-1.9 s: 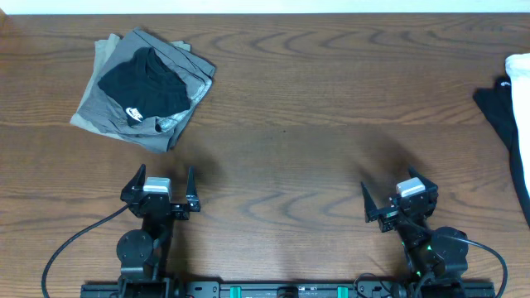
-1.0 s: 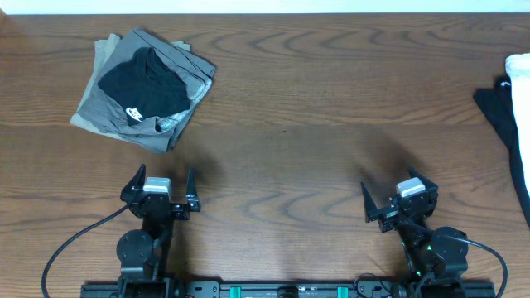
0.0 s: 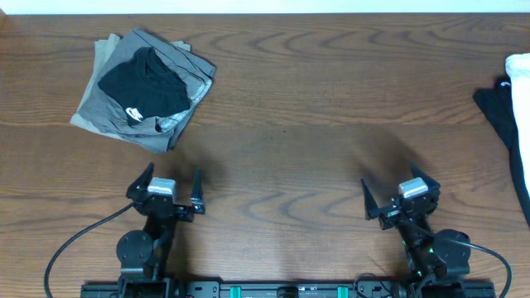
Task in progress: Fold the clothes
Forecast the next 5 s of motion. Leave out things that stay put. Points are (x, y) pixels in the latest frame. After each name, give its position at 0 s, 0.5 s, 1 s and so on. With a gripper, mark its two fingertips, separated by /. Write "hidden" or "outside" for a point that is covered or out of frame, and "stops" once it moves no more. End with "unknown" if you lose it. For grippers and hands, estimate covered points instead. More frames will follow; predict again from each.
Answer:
white t-shirt: (523, 112) (523, 112) (523, 112) hidden hidden hidden (524, 110) (520, 98) (491, 105) (426, 120) (362, 127)
black garment: (508, 132) (508, 132) (508, 132) (508, 132) (508, 132) (508, 132) (509, 132) (506, 123) (484, 120) (477, 123) (476, 124)
robot's left gripper: (153, 165)/(197, 171) (165, 162)/(208, 173) (162, 135)/(204, 137) (172, 136)/(211, 136) (172, 135)/(211, 135) (172, 135)/(211, 135) (172, 132)/(211, 130) stops
robot's right gripper: (363, 180)/(407, 165) (372, 164)/(417, 153) (360, 127)/(401, 126) (412, 76)/(450, 91) (509, 74)/outside (504, 104)/(525, 120) outside outside (470, 46)/(470, 46) (389, 45)/(389, 45) (311, 76)/(339, 66)

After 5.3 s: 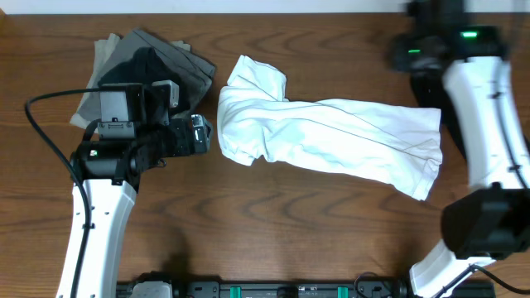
white t-shirt: (325, 130) (325, 130) (325, 130) (325, 130) (325, 130) (325, 130) (331, 128) (348, 124) (358, 122) stops
black garment: (476, 124) (476, 124) (493, 122) (508, 125) (511, 129) stops
robot's left gripper: (171, 130)/(210, 127) (171, 130)/(210, 127) (171, 130)/(210, 127) (171, 130)/(210, 127) (171, 130)/(210, 127) (171, 129)/(210, 127) (171, 129)/(210, 127) (173, 129)/(212, 127) (214, 134)/(244, 136) (225, 137)/(249, 140) (223, 149)/(247, 151)
robot's right gripper: (395, 57)/(411, 59) (432, 91)/(432, 91) (470, 104)/(470, 104) (523, 118)/(528, 128) (455, 97)/(469, 110) (429, 131)/(447, 141) (446, 119)/(446, 119) (473, 97)/(489, 109) (433, 97)/(447, 108) (359, 97)/(373, 99) (275, 121)/(290, 112)

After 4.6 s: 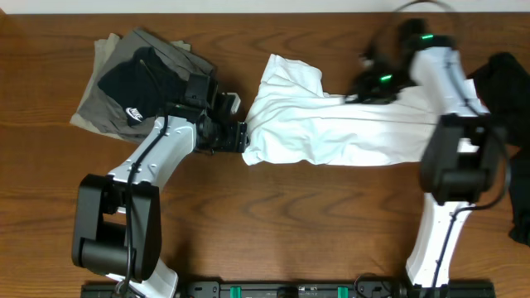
robot's left gripper: (225, 139)/(249, 142) (222, 150)/(247, 152) (221, 150)/(246, 152) (214, 153)/(240, 154) (176, 125)/(206, 123) stops
robot's right gripper: (338, 103)/(352, 104) (272, 124)/(287, 115) (319, 120)/(319, 120) (306, 110)/(322, 105) (251, 151)/(272, 136) (296, 134)/(296, 134) (268, 122)/(291, 112) (267, 145)/(268, 145) (307, 117)/(307, 117) (257, 148)/(260, 145) (309, 119)/(320, 116)

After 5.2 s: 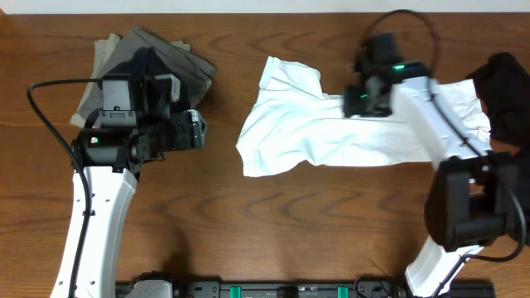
robot's left gripper: (174, 126)/(205, 124) (174, 126)/(205, 124) (174, 125)/(205, 124) (174, 125)/(205, 124) (174, 125)/(205, 124) (174, 125)/(205, 123) (174, 124)/(204, 123) (174, 124)/(204, 123) (174, 124)/(205, 123) (222, 109)/(248, 112) (258, 87)/(280, 90)
robot's right gripper: (345, 108)/(367, 109) (452, 106)/(473, 118) (471, 127)/(488, 141) (477, 127)/(488, 137) (480, 139)/(480, 139) (502, 100)/(502, 100) (498, 109)/(498, 109) (471, 83)/(471, 83) (446, 75)/(446, 75) (483, 87)/(483, 87) (484, 102)/(484, 102)

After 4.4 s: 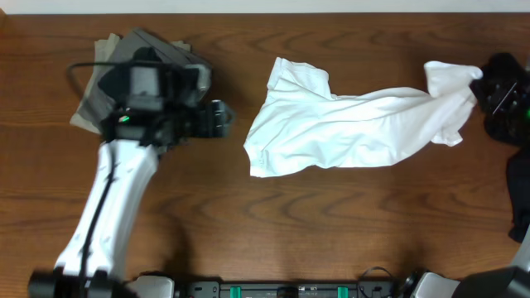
white t-shirt: (353, 121) (353, 123) (354, 125) (354, 127) (356, 132) (358, 134) (358, 134) (335, 124) (296, 112) (274, 109) (266, 108)
robot's left gripper: (206, 113)/(234, 115) (257, 86)/(279, 90) (263, 52)/(286, 55) (269, 61)/(288, 66) (284, 66)/(300, 73) (285, 64)/(294, 67) (283, 61)/(284, 61) (248, 50)/(249, 51) (224, 19)/(226, 20) outside outside
robot's right gripper: (474, 84)/(474, 84) (488, 94)/(488, 94) (484, 120)/(485, 120) (478, 118)/(479, 119) (480, 120)/(481, 120) (482, 121)/(484, 122) (488, 118)/(491, 120) (475, 121)/(479, 123) (421, 127)/(427, 130) (358, 122)/(364, 121) (319, 129)/(323, 126)

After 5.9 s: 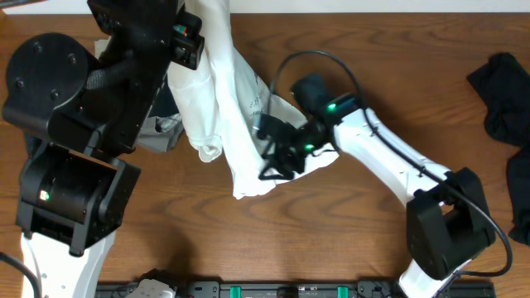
white t-shirt: (247, 109) (250, 98) (277, 83) (335, 112) (328, 137) (326, 159) (333, 162) (333, 162) (336, 158) (341, 151) (344, 149)
robot's left gripper: outside outside outside (151, 64)/(153, 65) (116, 73)/(118, 74) (242, 9)/(245, 11) (194, 27)/(234, 50) (241, 85)/(247, 88) (248, 104)/(252, 106) (246, 102)/(258, 109) (260, 127)/(260, 128)
robot's right gripper: (258, 175)/(262, 157) (282, 158)/(282, 158) (444, 64)/(444, 64) outside (525, 107)/(525, 107) (438, 58)/(449, 61) (431, 84)/(462, 95) (425, 103)/(425, 103) (415, 92)/(415, 92) (412, 69)/(413, 70) (442, 60)/(444, 62)

